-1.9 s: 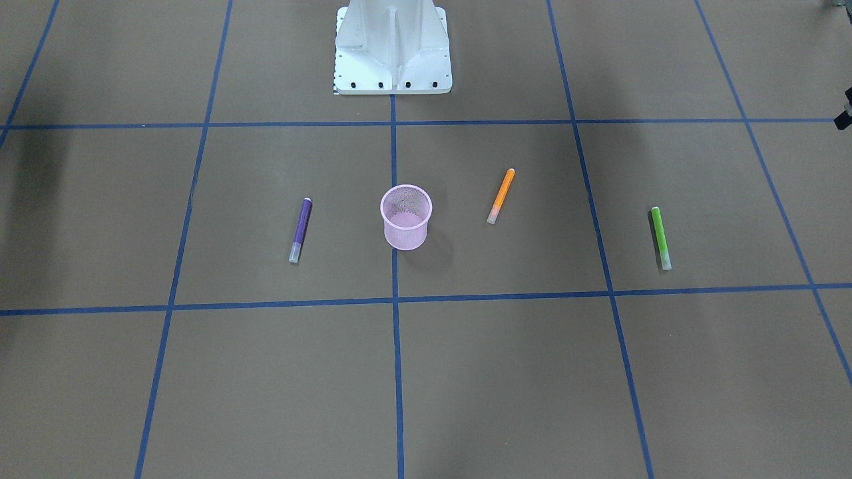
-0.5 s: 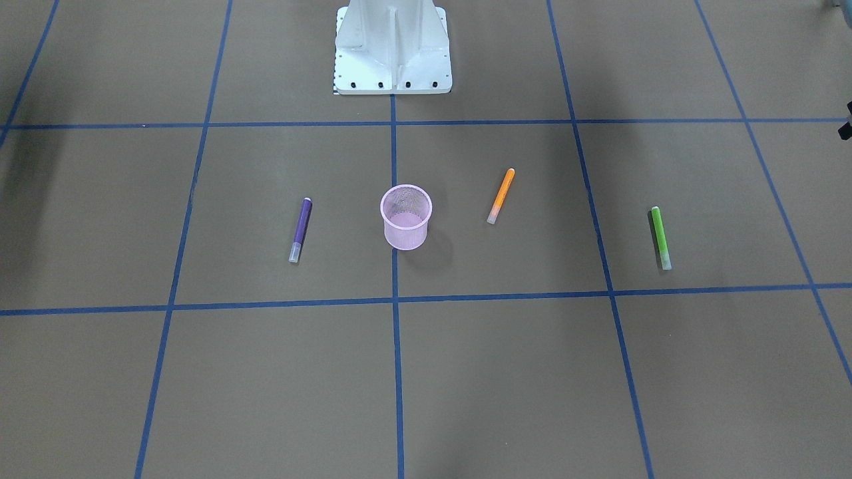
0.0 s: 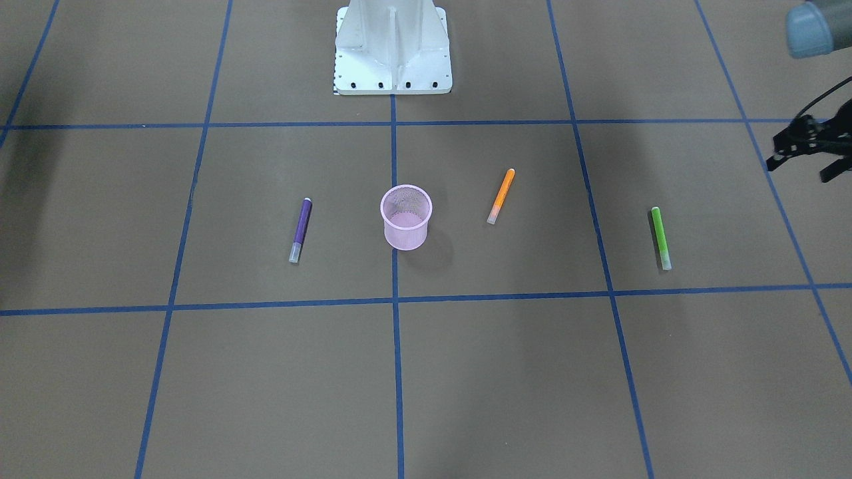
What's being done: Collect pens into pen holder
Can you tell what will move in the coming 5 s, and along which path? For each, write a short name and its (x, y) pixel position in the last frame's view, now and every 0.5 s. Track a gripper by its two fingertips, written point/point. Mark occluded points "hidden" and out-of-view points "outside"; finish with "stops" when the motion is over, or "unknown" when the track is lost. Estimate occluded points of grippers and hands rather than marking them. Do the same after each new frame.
robot's left gripper: (824, 177)/(774, 166) (723, 218)/(679, 205) (697, 233)/(661, 223) (683, 242)/(654, 235) (683, 241)/(654, 236) (677, 243)/(652, 239) (676, 244)/(651, 240) (674, 245)/(651, 241) (670, 245)/(653, 242) stops

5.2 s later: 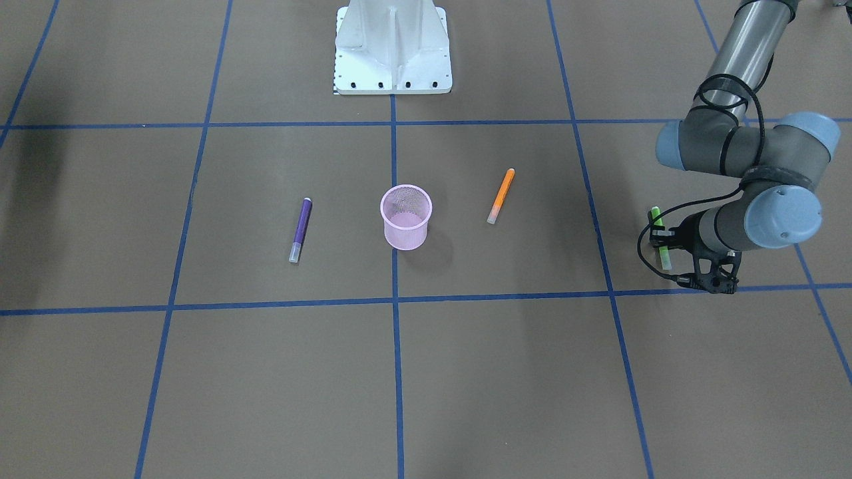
green pen: (660, 238) (627, 232) (593, 225) (540, 217) (471, 208) (402, 199) (398, 207) (406, 217) stops
robot's left gripper: (666, 244)/(653, 242) (652, 244)/(644, 242) (592, 231)/(584, 227) (454, 187)/(445, 182) (399, 189)/(390, 185) (392, 202)/(383, 198) (408, 206)/(380, 194) (440, 220)/(391, 202) (500, 245)/(448, 229) (556, 259)/(504, 247) (618, 260)/(562, 249)
robot's right gripper: outside outside outside outside outside outside outside (83, 226)/(31, 238) (98, 232)/(46, 236) (11, 234)/outside outside

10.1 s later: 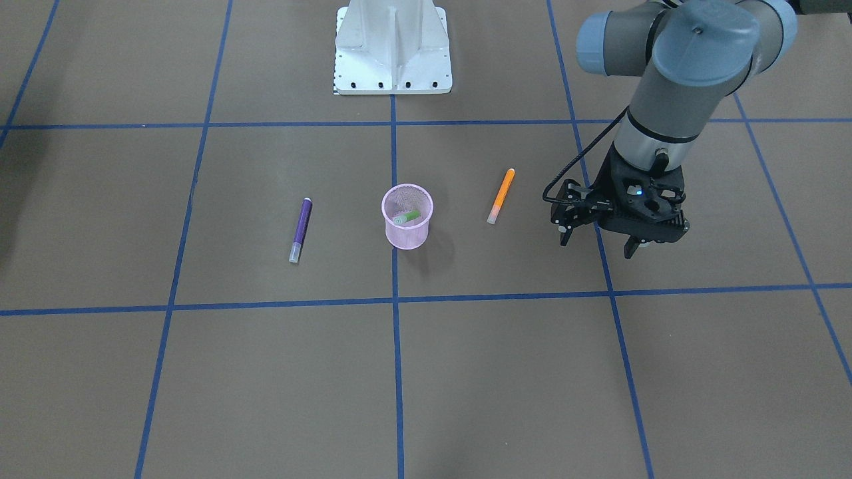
yellow pen: hidden hidden hidden hidden (364, 210) (386, 208) (396, 210) (402, 213) stops
robot's left gripper: (622, 252)/(564, 240) (620, 248)/(562, 236) (620, 248)/(563, 235) (621, 249)/(563, 236) (622, 250)/(564, 237) (622, 250)/(564, 237) (622, 250)/(564, 237) (614, 248)/(558, 236) (557, 221)/(512, 206) (538, 211)/(493, 192) (517, 200)/(479, 182)
robot's right gripper: outside outside (97, 243)/(86, 245) (281, 226)/(272, 227) (369, 212)/(360, 213) (394, 209)/(385, 210) (398, 203)/(389, 205) (411, 187)/(373, 196) (358, 210)/(309, 219) (273, 231)/(225, 231) (245, 228)/(197, 230)

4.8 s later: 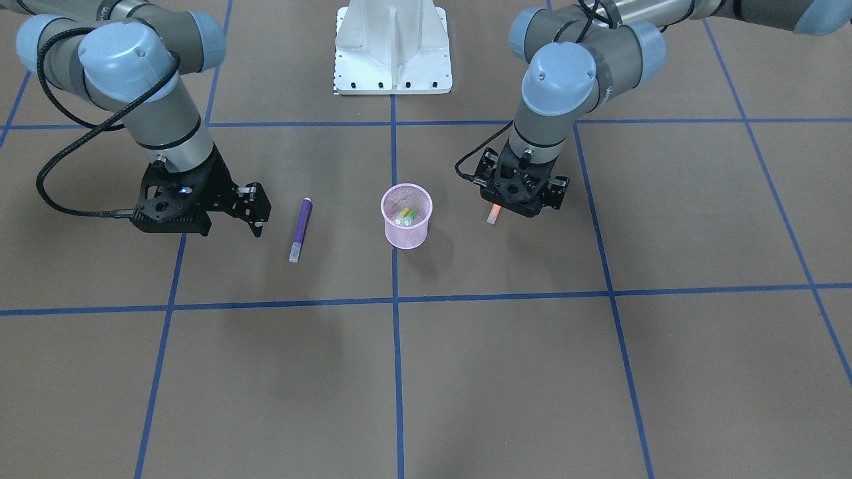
orange pen: (501, 196) (501, 196) (501, 196) (499, 196) (498, 196) (497, 197) (469, 198) (437, 200) (404, 202) (404, 212) (406, 216)
robot's left gripper: (527, 205)/(485, 186) (514, 200)/(479, 183) (509, 200)/(486, 188) (508, 200)/(488, 190) (501, 197)/(494, 194) (497, 194)/(490, 191) (453, 185)/(445, 181) (416, 190)/(408, 186) (403, 202)/(395, 198) (416, 207)/(385, 191) (483, 226)/(432, 201)
robot's right gripper: (251, 230)/(203, 230) (244, 227)/(196, 229) (244, 227)/(196, 229) (244, 227)/(196, 229) (244, 227)/(196, 229) (238, 230)/(189, 232) (238, 230)/(188, 231) (239, 229)/(189, 231) (240, 228)/(188, 230) (242, 227)/(190, 229) (280, 213)/(230, 214)

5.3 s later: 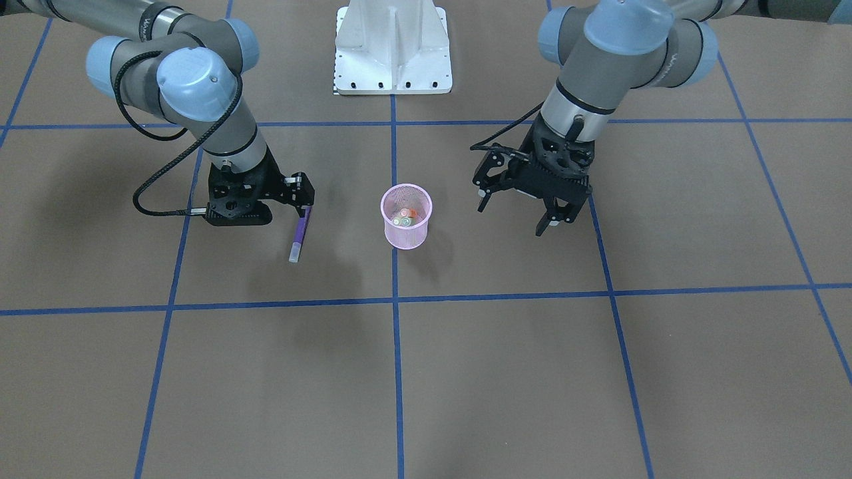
purple pen: (301, 230) (301, 230) (301, 230) (301, 230) (301, 230) (301, 230) (301, 230) (305, 227) (317, 220) (343, 209) (369, 197)
robot's left gripper: (533, 231)/(481, 209) (555, 222)/(503, 200) (563, 218)/(510, 196) (567, 215)/(515, 193) (570, 214)/(518, 193) (573, 214)/(521, 194) (574, 214)/(522, 194) (576, 215)/(525, 194) (577, 211)/(526, 191) (583, 211)/(530, 190) (594, 213)/(541, 193)
robot's right gripper: (301, 211)/(252, 212) (308, 225)/(267, 225) (313, 236)/(276, 234) (306, 242)/(277, 238) (312, 241)/(285, 237) (310, 235)/(283, 231) (310, 231)/(286, 228) (305, 228)/(297, 227) (318, 222)/(310, 221) (354, 202)/(345, 201) (382, 197)/(373, 197)

